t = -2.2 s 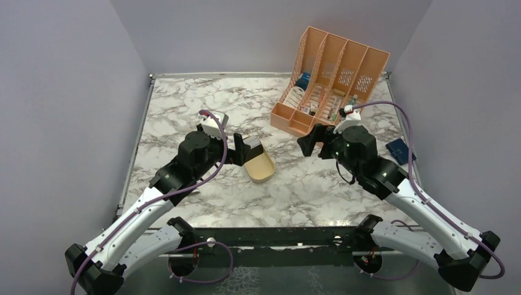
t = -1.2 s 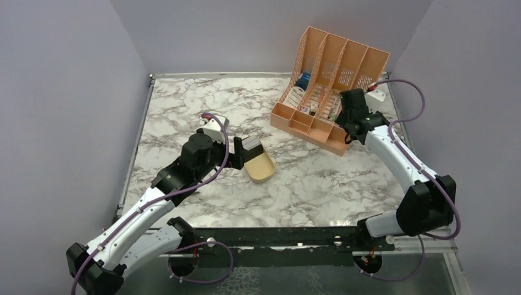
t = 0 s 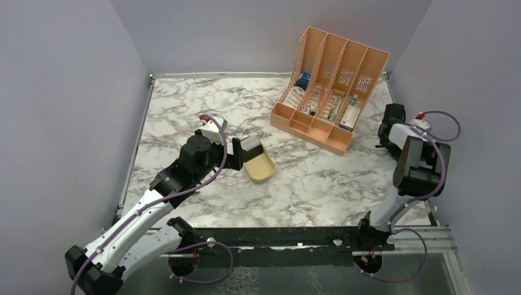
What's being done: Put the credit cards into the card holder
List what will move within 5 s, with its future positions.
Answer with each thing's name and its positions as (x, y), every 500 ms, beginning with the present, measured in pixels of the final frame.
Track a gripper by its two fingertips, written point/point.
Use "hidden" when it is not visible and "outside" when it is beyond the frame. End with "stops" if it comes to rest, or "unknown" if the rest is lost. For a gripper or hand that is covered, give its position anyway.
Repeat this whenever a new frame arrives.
dark blue card holder: hidden hidden hidden (381, 151) (361, 147) (337, 151) (308, 164) (289, 173) (287, 177) (289, 178) (293, 180)
robot's left gripper: (222, 145)/(245, 151) (222, 145)/(245, 151) (222, 145)/(245, 151) (224, 145)/(247, 152) (242, 147)/(257, 160) (255, 148)/(263, 168) (268, 153)/(272, 175) (280, 165)/(280, 184) (283, 176)/(283, 177) (281, 178)/(281, 178) (288, 175)/(288, 176)
robot's right gripper: (396, 150)/(402, 157) (393, 150)/(398, 156) (393, 154)/(393, 154) (382, 151)/(383, 151) (365, 151)/(366, 151) (335, 155)/(335, 155) (309, 168)/(309, 168) (296, 176)/(296, 175) (298, 181)/(302, 174) (296, 182)/(297, 174) (296, 180)/(296, 179)

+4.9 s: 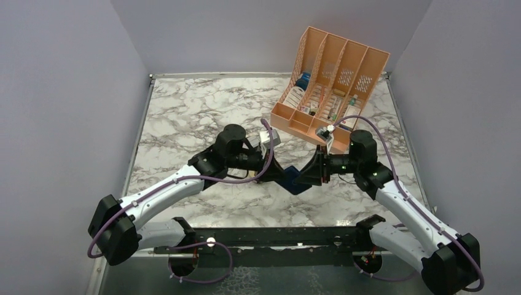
dark blue card holder: (293, 180) (293, 182) (291, 178) (287, 176) (277, 180) (268, 184) (264, 189) (261, 193) (261, 195) stops
robot's left gripper: (287, 176)/(288, 177) (281, 157)/(291, 167) (268, 164)/(278, 167) (279, 163)/(280, 163) (273, 163)/(273, 163) (259, 173)/(259, 173) (255, 178)/(255, 178) (253, 181)/(253, 181) (253, 183)/(253, 183) stops
robot's right gripper: (295, 180)/(295, 177) (296, 180)/(296, 180) (296, 173)/(296, 173) (292, 174)/(292, 175) (293, 167)/(300, 166) (284, 183)/(292, 181) (264, 198)/(272, 194) (261, 194)/(267, 191) (265, 190)/(266, 189) (271, 192)/(272, 192) (277, 195)/(278, 195)

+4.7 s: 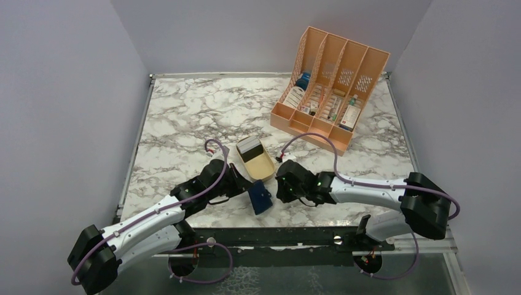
dark blue card holder: (260, 197) (260, 199) (260, 200) (263, 199) (262, 203) (275, 203) (275, 202) (271, 201) (267, 200) (261, 200) (260, 200)
robot's left gripper: (252, 185)/(252, 185) (253, 188)/(253, 188) (254, 189)/(254, 189) (246, 184)/(259, 182) (241, 177)/(256, 176) (245, 186)/(253, 185) (252, 189)/(263, 188) (249, 190)/(262, 189) (250, 188)/(263, 187) (247, 191)/(260, 190) (245, 193)/(257, 193)
robot's right gripper: (277, 195)/(278, 195) (271, 201)/(277, 199) (269, 198)/(269, 198) (274, 195)/(275, 194) (271, 200)/(271, 200) (299, 204)/(300, 204) (291, 201)/(292, 201) (283, 198)/(284, 198) (280, 197)/(280, 197) (280, 197)/(280, 197) (291, 200)/(291, 200)

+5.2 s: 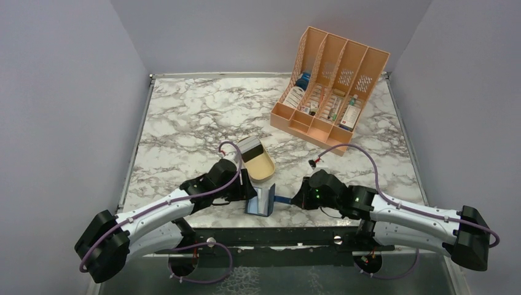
robot's left gripper: (245, 194)/(256, 193) (245, 196)/(254, 195) (247, 197)/(256, 196) (256, 193)/(256, 193) stops
robot's right gripper: (292, 201)/(293, 200) (294, 202)/(295, 202) (298, 203)/(298, 203) (295, 202)/(300, 202) (270, 194)/(278, 193) (255, 202)/(263, 201) (253, 203)/(261, 202) (255, 203)/(260, 202) (253, 204)/(259, 203) (258, 204)/(261, 204) (270, 202)/(274, 202)

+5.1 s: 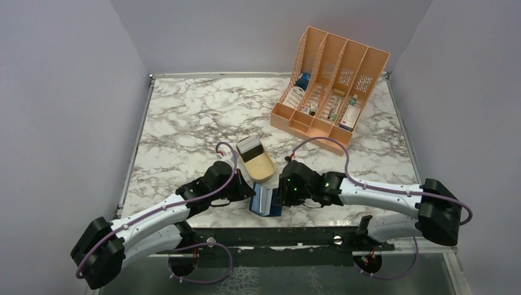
robot's right gripper: (274, 202)/(279, 202) (258, 196)/(266, 195) (256, 200)/(261, 199) (255, 199)/(262, 199) (256, 198)/(261, 197) (258, 199)/(261, 199) (258, 200)/(261, 200) (260, 202)/(263, 202) (274, 202)/(277, 202) (269, 195)/(274, 194) (265, 195)/(269, 195)

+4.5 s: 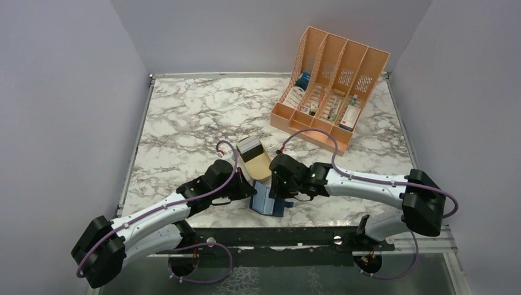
dark blue card holder: (268, 200) (268, 200) (268, 200) (266, 199) (258, 199) (253, 199) (253, 199) (262, 200) (276, 203) stops
robot's left gripper: (256, 191)/(256, 191) (256, 191)/(256, 191) (244, 190)/(253, 188) (238, 176)/(248, 175) (226, 166)/(235, 164) (226, 170)/(235, 168) (228, 183)/(236, 181) (241, 190)/(241, 190) (257, 190)/(257, 190) (252, 191)/(256, 189) (233, 153)/(251, 151)
robot's right gripper: (270, 195)/(275, 195) (264, 195)/(269, 194) (271, 202)/(275, 201) (263, 200)/(269, 199) (250, 196)/(257, 195) (248, 198)/(257, 197) (249, 197)/(259, 195) (257, 198)/(267, 196) (270, 198)/(281, 196) stops

